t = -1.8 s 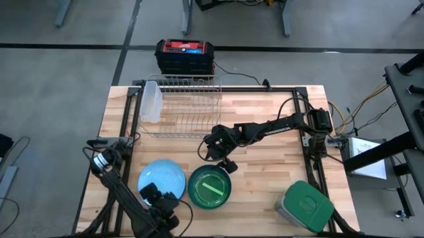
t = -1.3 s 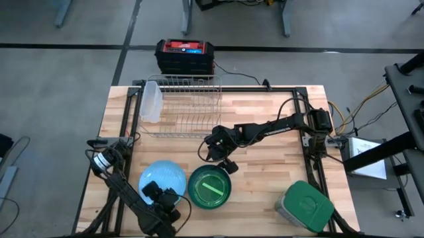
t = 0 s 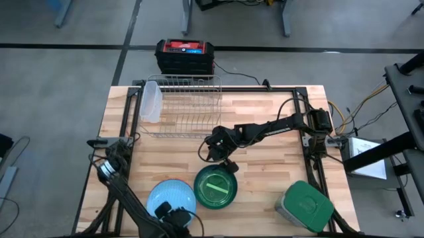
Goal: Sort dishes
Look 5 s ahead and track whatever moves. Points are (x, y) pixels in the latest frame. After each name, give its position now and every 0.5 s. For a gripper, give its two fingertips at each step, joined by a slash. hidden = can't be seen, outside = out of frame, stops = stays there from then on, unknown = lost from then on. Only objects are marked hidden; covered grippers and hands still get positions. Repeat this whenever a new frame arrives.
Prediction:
light blue plate: (172, 204) (169, 202) (170, 198) (171, 197) (172, 203) (171, 200) (169, 192) (171, 190) (170, 193) stops
dark blue patterned plate: hidden (172, 202) (172, 201) (172, 200) hidden hidden (170, 195) (171, 192) hidden hidden hidden
robot's left gripper: (181, 219)/(186, 226) (176, 224)/(182, 232) (174, 220)/(179, 227) (178, 219)/(182, 227) (181, 223)/(185, 230) outside (169, 220)/(169, 220) (169, 222)/(169, 222) (181, 210)/(181, 210) (169, 177)/(169, 177) (158, 171)/(158, 171)
robot's right gripper: (213, 170)/(207, 162) (213, 171)/(207, 162) (213, 171)/(207, 162) (213, 171)/(207, 162) (214, 171)/(207, 162) (214, 171)/(208, 162) (214, 171)/(208, 162) (214, 170)/(208, 161) (210, 161)/(206, 153) (216, 158)/(212, 150) (222, 157)/(219, 149)

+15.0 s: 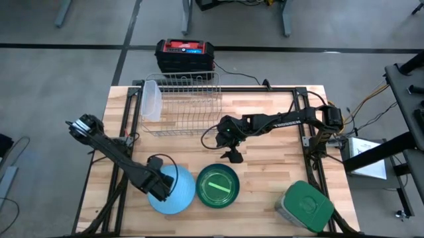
light blue plate: (170, 189) (168, 185) (162, 182) stops
dark blue patterned plate: hidden (169, 187) hidden hidden hidden hidden hidden hidden hidden hidden (162, 182)
robot's left gripper: (152, 175)/(158, 178) (147, 174)/(153, 177) (138, 175)/(144, 177) (138, 176)/(144, 179) (140, 174)/(147, 177) (140, 171)/(147, 173) (145, 171)/(150, 173) (146, 171)/(147, 172) (144, 169)/(144, 169) (140, 170)/(144, 171) (144, 172)/(147, 173)

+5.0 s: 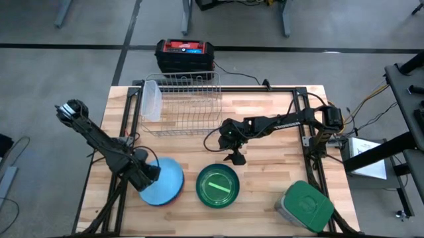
light blue plate: (160, 181) (161, 181) (162, 181) (162, 181) (162, 180) (165, 182) (169, 184) (166, 184) (164, 183) stops
robot's left gripper: (144, 172)/(147, 173) (142, 172)/(146, 173) (138, 167)/(142, 169) (138, 170)/(142, 171) (140, 174)/(144, 175) (145, 178)/(146, 178) (149, 181)/(149, 181) (146, 179)/(146, 179) (139, 176)/(143, 177) (143, 178)/(146, 179) (145, 179)/(145, 179)

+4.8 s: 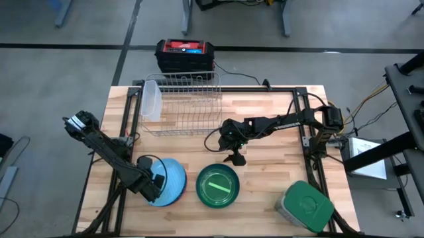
light blue plate: (163, 182) (163, 181) (163, 181) (163, 182) (163, 182) (164, 183) (164, 184) (165, 182) (166, 180) (168, 178) (172, 173)
robot's left gripper: (144, 178)/(146, 179) (146, 179)/(146, 179) (148, 180)/(148, 180) (150, 178)/(150, 178) (151, 178)/(151, 178) (151, 178)/(151, 178) (153, 178)/(153, 178) (155, 178)/(155, 178) (155, 176)/(155, 176) (152, 171)/(152, 171) (162, 165)/(162, 165)
robot's right gripper: (223, 161)/(219, 151) (223, 161)/(219, 151) (223, 161)/(219, 151) (206, 171)/(200, 160) (200, 176)/(193, 165) (189, 180)/(183, 170) (184, 183)/(178, 174) (183, 182)/(178, 176) (183, 180)/(183, 179) (183, 178)/(183, 178) (182, 171)/(182, 171)

